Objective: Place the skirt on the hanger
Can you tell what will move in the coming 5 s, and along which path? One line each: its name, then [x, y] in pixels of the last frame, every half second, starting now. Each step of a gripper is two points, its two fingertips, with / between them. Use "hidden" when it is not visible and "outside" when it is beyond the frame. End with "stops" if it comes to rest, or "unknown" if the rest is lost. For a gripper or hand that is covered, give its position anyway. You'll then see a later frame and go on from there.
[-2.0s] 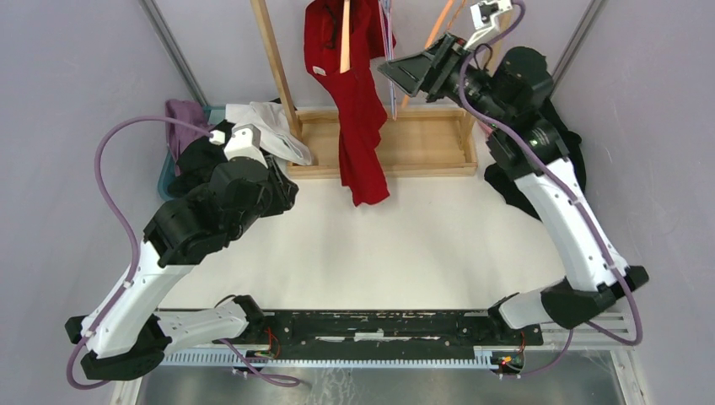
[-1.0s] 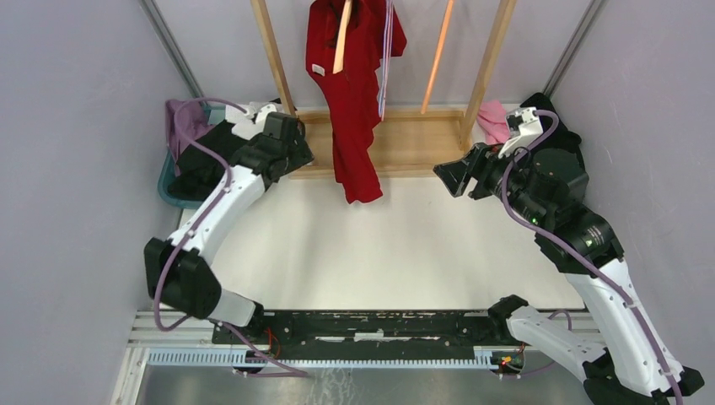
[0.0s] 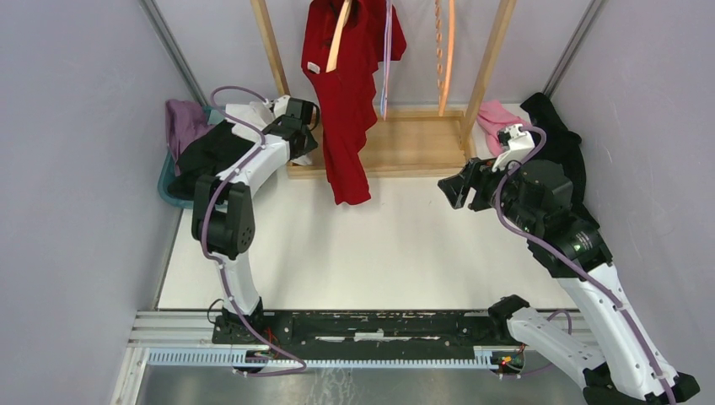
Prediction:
white skirt: [268, 129] [269, 125] [283, 132] [316, 163] [314, 170] [338, 173] [330, 170] [334, 170] [331, 169] [347, 193] [357, 227]
robot's left gripper: [298, 151]/[308, 147] [298, 148]/[298, 148] [273, 76]/[273, 76] [295, 95]/[295, 95] [311, 117]/[311, 117] [318, 114]/[318, 114] [319, 113]/[319, 113] [320, 112]/[320, 112] [320, 111]/[320, 111] [316, 141]/[316, 141] [310, 189]/[310, 189]
robot's right gripper: [441, 180]/[465, 176] [441, 182]/[464, 178] [429, 195]/[447, 187] [421, 213]/[432, 201] [413, 220]/[424, 209] [385, 231]/[396, 216] [375, 220]/[388, 205] [362, 227]/[371, 211] [361, 225]/[364, 220] [400, 226]/[400, 226] [436, 245]/[436, 245]

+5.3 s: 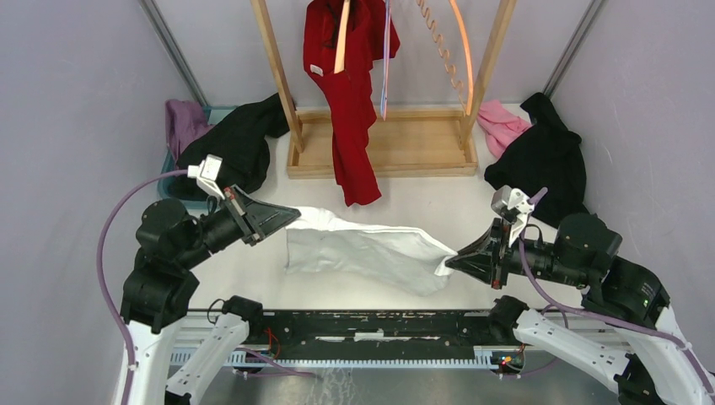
white skirt: [364, 251] [372, 256] [378, 258] [377, 248] stops
robot's left gripper: [300, 209]/[300, 209] [309, 231]/[309, 231] [313, 220]/[313, 220] [316, 211]/[317, 210] [318, 204]/[323, 199] [315, 184]/[321, 179] [308, 197]/[318, 190] [301, 205]/[323, 190] stops
robot's right gripper: [445, 259]/[445, 259] [435, 256]/[435, 256] [420, 226]/[420, 226] [418, 213]/[418, 213] [420, 196]/[430, 194] [425, 180]/[434, 178] [415, 168]/[425, 165] [394, 94]/[401, 93] [373, 92]/[380, 92] [378, 80]/[386, 79] [383, 83]/[391, 82]

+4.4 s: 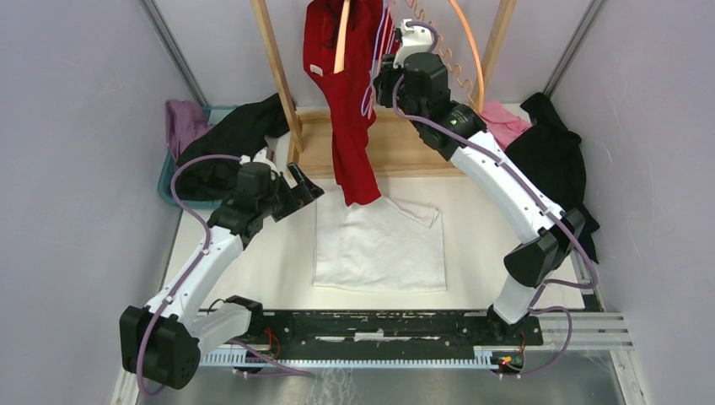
pink wire hanger: [382, 49] [389, 45] [393, 39] [417, 42] [434, 44] [439, 41] [437, 44] [432, 46] [438, 69] [448, 100] [460, 162]
blue wire hanger: [375, 49] [378, 50] [389, 44] [394, 49] [388, 48] [372, 47] stops
robot's right gripper: [378, 79]/[386, 79] [382, 83]/[390, 82] [395, 83]/[399, 83] [417, 78]/[417, 78] [438, 66]/[438, 66] [438, 80]/[438, 80] [443, 83]/[443, 83] [436, 82]/[436, 82] [445, 79]/[445, 79] [453, 112]/[453, 112] [487, 195]/[487, 195]

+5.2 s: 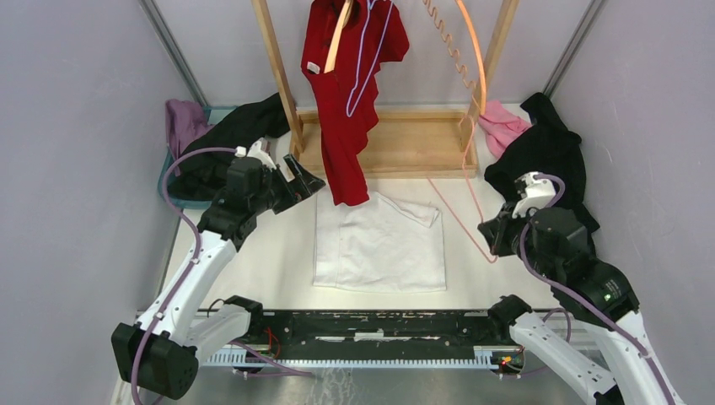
pink wire hanger: [466, 197] [404, 240] [381, 271] [378, 274] [375, 277] stops
orange plastic hanger: [464, 47] [451, 49] [455, 49] [449, 49] [443, 48] [440, 48] [436, 47] [432, 46] [437, 47] stops
robot's left gripper: [301, 196]/[323, 184] [300, 199]/[324, 188] [301, 205]/[325, 194] [312, 214]/[337, 207] [319, 227]/[344, 225] [331, 253]/[355, 256] [341, 265]/[364, 271] [346, 265]/[364, 274] [354, 253]/[377, 266] [361, 244]/[388, 257] [369, 243]/[385, 250]
robot's right gripper: [480, 224]/[480, 224] [442, 264]/[442, 264] [423, 290]/[423, 290] [421, 293]/[421, 293] [418, 299]/[418, 299] stops

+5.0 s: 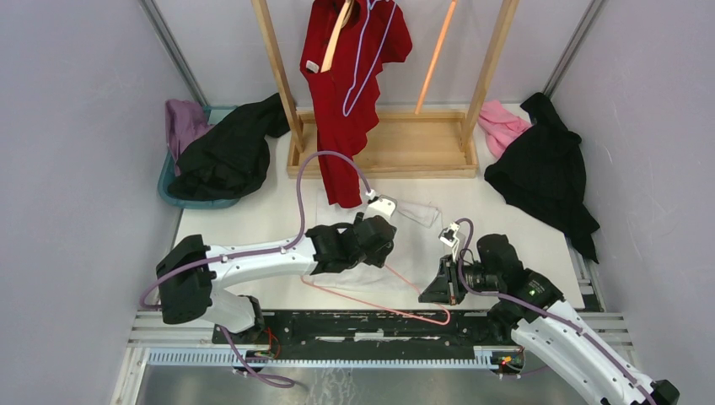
pink wire hanger: [374, 280] [376, 276] [372, 281] [371, 279] [370, 278] [373, 271] [376, 266] [376, 260] [376, 253] [375, 243] [373, 231]
orange plastic hanger: [438, 47] [445, 48] [440, 48] [444, 49] [448, 49] stops
robot's left gripper: [369, 243]/[385, 251] [383, 242]/[383, 242] [378, 247]/[378, 247] [372, 253]/[372, 253] [371, 247]/[371, 247] [380, 240]/[380, 240] [376, 236]/[376, 236] [373, 230]/[373, 230] [373, 224]/[373, 224] [376, 213]/[376, 213] [376, 203]/[376, 203]
robot's right gripper: [419, 299]/[419, 299] [420, 299]/[420, 299] [420, 303]/[426, 301] [425, 291]/[433, 287] [432, 282]/[440, 277] [435, 281]/[442, 276] [435, 281]/[443, 275] [436, 281]/[443, 275] [435, 282]/[443, 276] [432, 281]/[439, 276] [425, 276]/[433, 272]

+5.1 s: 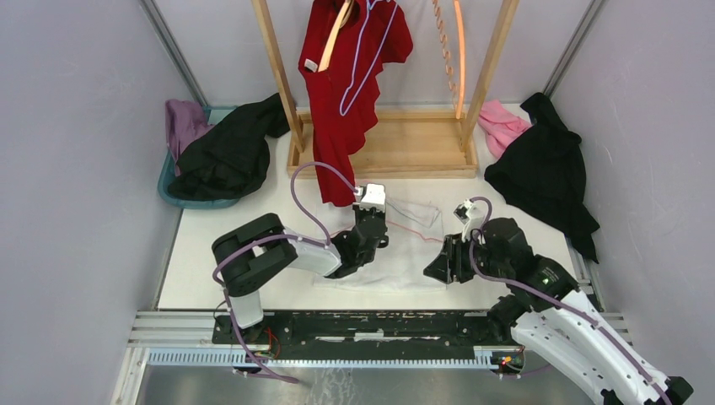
white skirt: [378, 244] [378, 244] [378, 244] [378, 244] [378, 244] [380, 245] [382, 244] [380, 251] [378, 256] stops
pink wire hanger: [372, 227] [370, 219] [369, 211] [368, 209] [368, 208] [371, 204] [373, 202] [371, 204] [372, 211] stops
robot's left gripper: [377, 200]/[377, 200] [378, 193]/[378, 193] [380, 188]/[380, 188] [375, 187]/[375, 187] [374, 187]/[374, 187] [377, 179]/[377, 179] [378, 168]/[378, 168] [382, 167]/[382, 167] [385, 178]/[385, 178] stops
robot's right gripper: [424, 271]/[433, 268] [406, 272]/[417, 270] [391, 276]/[402, 272] [398, 269]/[410, 266] [412, 264]/[424, 261] [424, 252]/[438, 250] [439, 230]/[452, 225] [426, 233]/[439, 224] [401, 229]/[412, 218] [386, 227]/[395, 218] [383, 222]/[389, 216]

